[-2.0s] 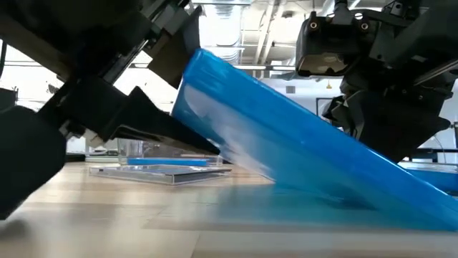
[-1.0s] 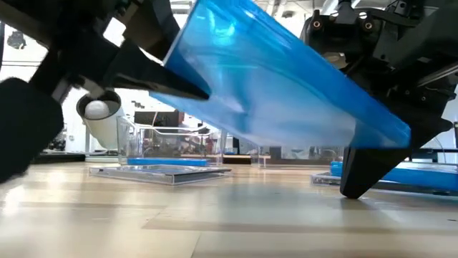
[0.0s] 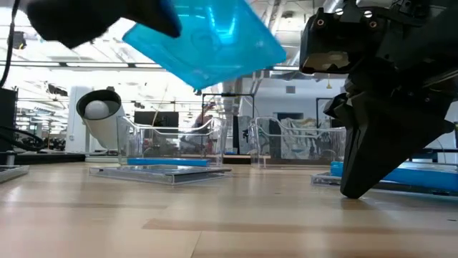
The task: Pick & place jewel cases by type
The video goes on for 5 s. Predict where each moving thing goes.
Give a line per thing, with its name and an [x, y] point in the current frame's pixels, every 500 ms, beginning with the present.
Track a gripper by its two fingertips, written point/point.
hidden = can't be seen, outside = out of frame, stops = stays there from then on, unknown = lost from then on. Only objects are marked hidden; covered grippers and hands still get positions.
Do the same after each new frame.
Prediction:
translucent blue disc case: [205, 39] [199, 33] [192, 26] [182, 56] [186, 83] [176, 108] [177, 124] [176, 131] [174, 135] [172, 141] [167, 157]
robot's left gripper: [177, 36]/[176, 39] [196, 39]/[195, 42] [182, 18]/[183, 19] [172, 54]/[172, 56] [183, 76]/[183, 77] [171, 100]/[171, 101] [176, 116]/[175, 117] [171, 124]/[170, 125] [174, 123]/[172, 127] [163, 123]/[160, 128] [172, 99]/[169, 102]
robot's right gripper: [352, 200]/[352, 200] [355, 201]/[355, 201] [349, 198]/[349, 198] [330, 189]/[330, 189] [329, 187]/[329, 187] [326, 186]/[326, 186] [319, 185]/[319, 185] stops

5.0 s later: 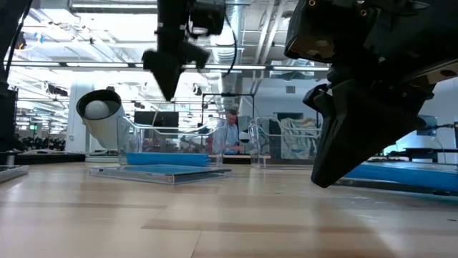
translucent blue disc case: [406, 174] [406, 174] [406, 174] [406, 174] [406, 174] [406, 174] [406, 174] [400, 178] [395, 181] [403, 181] [414, 181]
robot's left gripper: [172, 99]/[169, 102] [204, 44]/[200, 45] [177, 61]/[170, 68] [187, 68]/[182, 75] [179, 63]/[172, 68] [202, 63]/[196, 68] [204, 67]/[199, 74] [204, 67]/[199, 74] [221, 67]/[211, 74] [338, 108]/[338, 138] [357, 123]/[353, 150]
robot's right gripper: [319, 185]/[319, 185] [302, 140]/[302, 140] [394, 70]/[394, 70] [447, 100]/[447, 100] outside outside outside outside [442, 179]/[442, 179] outside outside

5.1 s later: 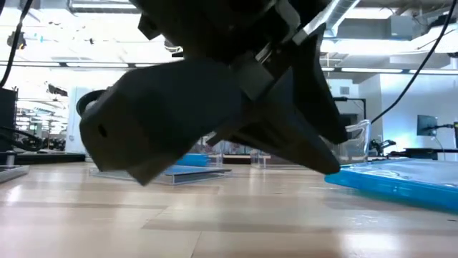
translucent blue disc case: [417, 181] [400, 188] [383, 195] [379, 196] [370, 199] [367, 199] [361, 197] [358, 156] [358, 159] [349, 171] [341, 183]
robot's left gripper: [353, 129]/[347, 155] [301, 153]/[290, 176] [271, 174]/[255, 197] [306, 167]/[287, 201] [312, 167]/[295, 203] [306, 186]/[285, 222] [303, 186]/[287, 220] [288, 144]/[280, 170] [279, 148]/[270, 173] [217, 131]/[203, 149] [209, 182]/[199, 194]
robot's right gripper: outside outside outside outside outside [457, 191]/[457, 191] [439, 187]/[439, 187] [435, 184]/[435, 184] [427, 185]/[427, 185] [401, 180]/[401, 180] [396, 178]/[396, 178]

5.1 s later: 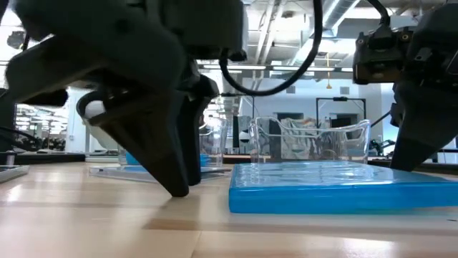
translucent blue disc case: [339, 186] [338, 185] [337, 185] [336, 184] [334, 180] [327, 153] [318, 130] [310, 120] [316, 122] [328, 132] [327, 133]
robot's left gripper: [210, 187]/[201, 197] [243, 185]/[240, 191] [234, 209]/[231, 217] [233, 211]/[229, 220] [232, 212]/[227, 221] [229, 213]/[223, 222] [228, 213]/[223, 222] [228, 212]/[222, 223] [228, 212]/[221, 223] [230, 211]/[224, 221] [229, 201]/[223, 211]
robot's right gripper: [396, 177]/[396, 177] [390, 174]/[390, 174] [383, 169]/[383, 169] [382, 180]/[382, 184] [386, 166]/[387, 177] [393, 154]/[390, 172] [346, 119]/[347, 141] [353, 113]/[351, 142] [355, 65]/[351, 106] [332, 96]/[335, 129] [341, 108]/[341, 120]

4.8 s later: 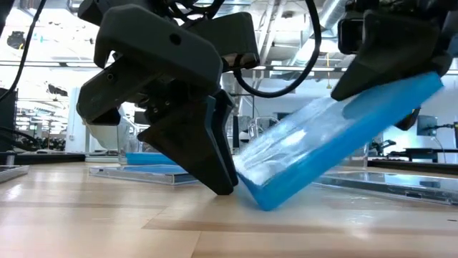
translucent blue disc case: [333, 138] [317, 127] [308, 103] [299, 80] [291, 56] [288, 52] [286, 48] [283, 44] [283, 42] [279, 46] [276, 51]
robot's left gripper: [230, 209]/[225, 220] [218, 174]/[214, 182] [214, 76]/[214, 75] [190, 45]/[185, 21] [203, 49]/[197, 20] [213, 39]/[207, 7] [212, 20]/outside [211, 13]/[207, 0] outside outside outside
robot's right gripper: [336, 99]/[336, 123] [341, 106]/[342, 113] [349, 94]/[349, 99] [342, 72]/[341, 75] [320, 43]/[320, 48] [319, 36]/[318, 41] [314, 28]/[313, 34] [314, 28]/[313, 35] [315, 28]/[313, 35] [316, 38]/[315, 44] [320, 57]/[318, 61]

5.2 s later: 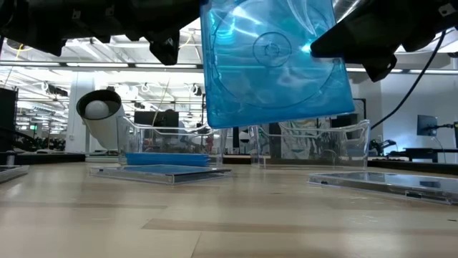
translucent blue disc case: [276, 52] [278, 50] [276, 44] [283, 63] [265, 70] [242, 60] [230, 64] [229, 68] stops
robot's left gripper: outside outside outside [200, 3]/outside [202, 10]/outside [210, 13]/outside [208, 18]/outside [223, 25]/outside [224, 8]/[222, 4] stops
robot's right gripper: [317, 56]/[316, 61] [315, 52]/[314, 56] [314, 42]/[312, 47] [323, 56]/[322, 61] [306, 59]/[304, 64] [282, 51]/[281, 55] [267, 55]/[266, 58] [264, 59]/[263, 62] [263, 57]/[263, 61] [263, 57]/[263, 63] [265, 52]/[263, 71]

